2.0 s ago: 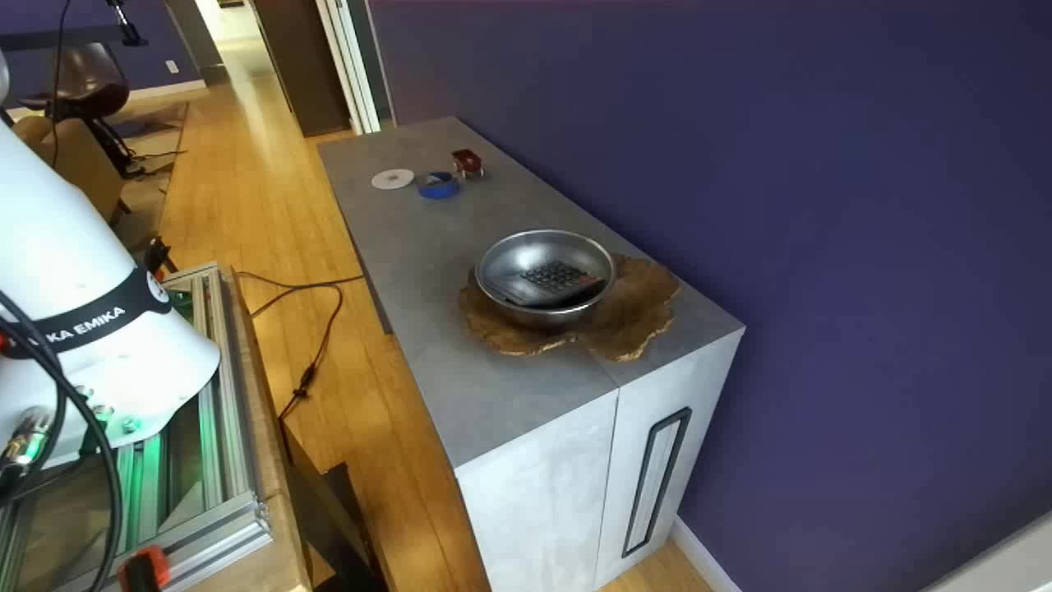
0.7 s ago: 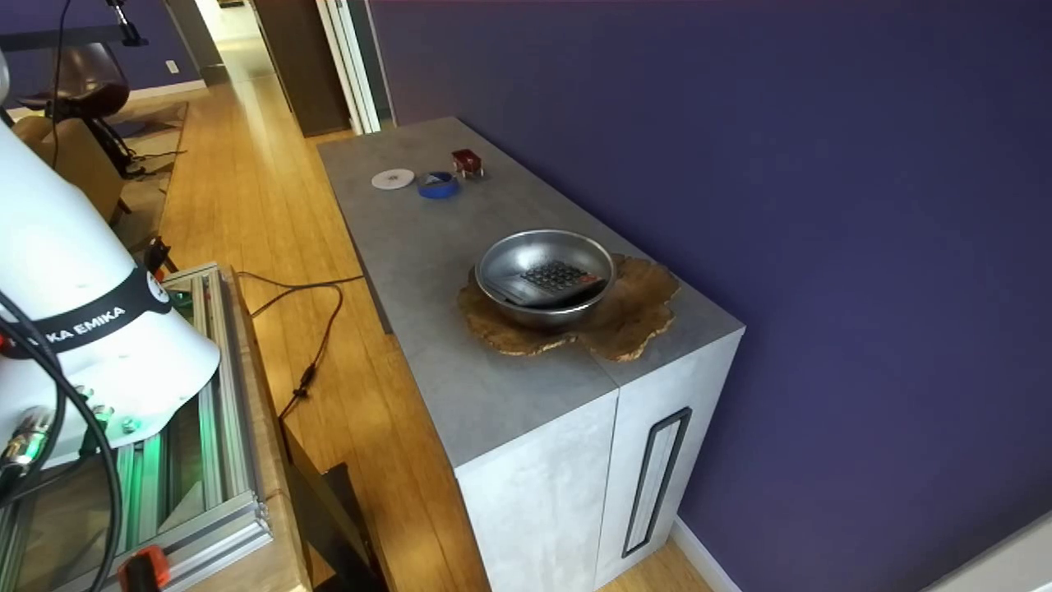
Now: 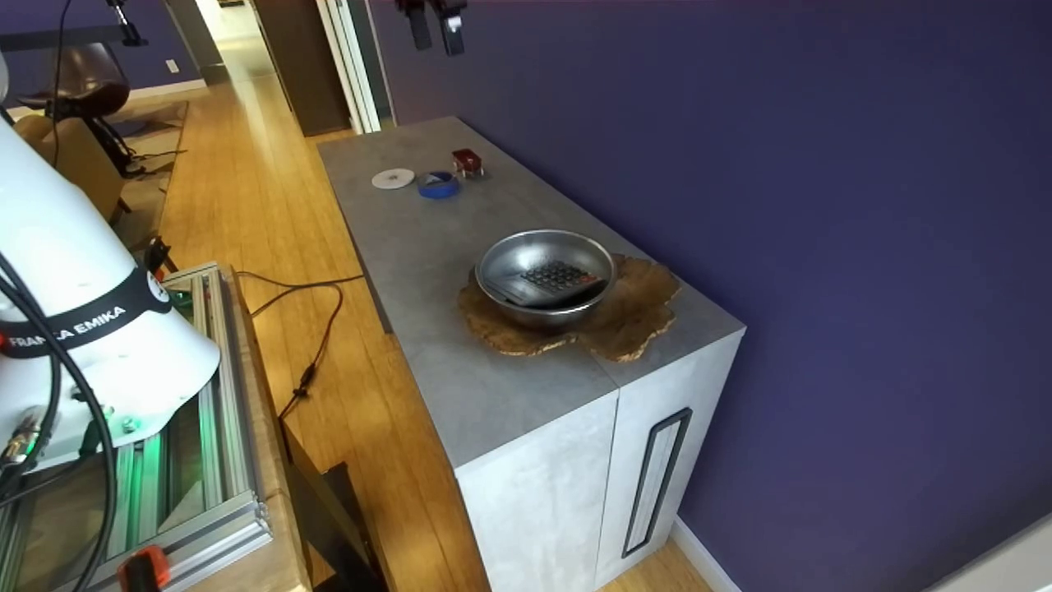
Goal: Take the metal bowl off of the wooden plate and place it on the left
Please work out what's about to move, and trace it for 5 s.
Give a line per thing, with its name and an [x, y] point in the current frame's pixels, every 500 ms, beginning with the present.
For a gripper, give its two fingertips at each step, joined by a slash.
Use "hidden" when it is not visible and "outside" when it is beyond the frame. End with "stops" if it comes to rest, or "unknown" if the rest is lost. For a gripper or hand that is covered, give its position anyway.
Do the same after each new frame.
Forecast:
gripper: [457, 53]/[429, 49] [478, 200]/[467, 173] [486, 211]/[466, 183] [531, 261]/[493, 217] [542, 274]/[504, 228] [550, 313]/[508, 260] [580, 306]/[546, 255] [617, 315]/[581, 270] [594, 317]/[578, 296] [584, 316]/[581, 312] [582, 313]/[579, 310]

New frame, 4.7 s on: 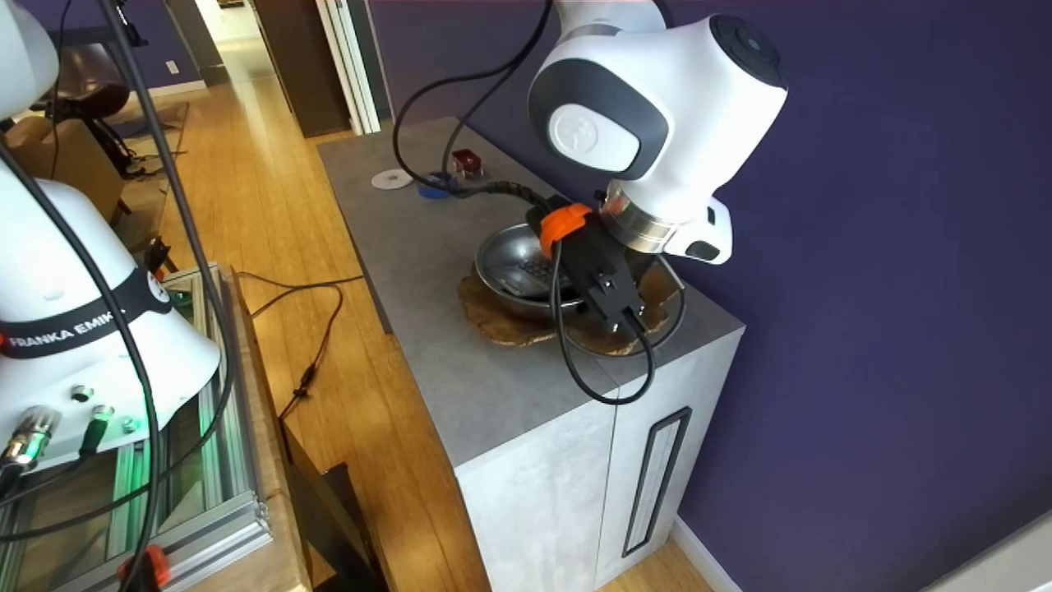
metal bowl: [544, 271] [531, 251] [510, 228] [465, 203] [426, 193] [417, 185] [376, 148] [348, 124] [342, 124] [344, 125] [369, 138]
black remote control: [551, 278] [537, 259] [517, 236] [473, 209] [435, 198] [423, 188] hidden hidden hidden hidden hidden
gripper: [583, 314]/[580, 310] [572, 314]/[569, 310] [559, 279]/[556, 275] [502, 247]/[500, 243] [450, 224]/[448, 220] [445, 212]/[443, 209] [395, 151]/[392, 149] [388, 132]/[386, 130] [372, 136]/[370, 134] [369, 128]/[368, 127] [394, 150]/[392, 148]

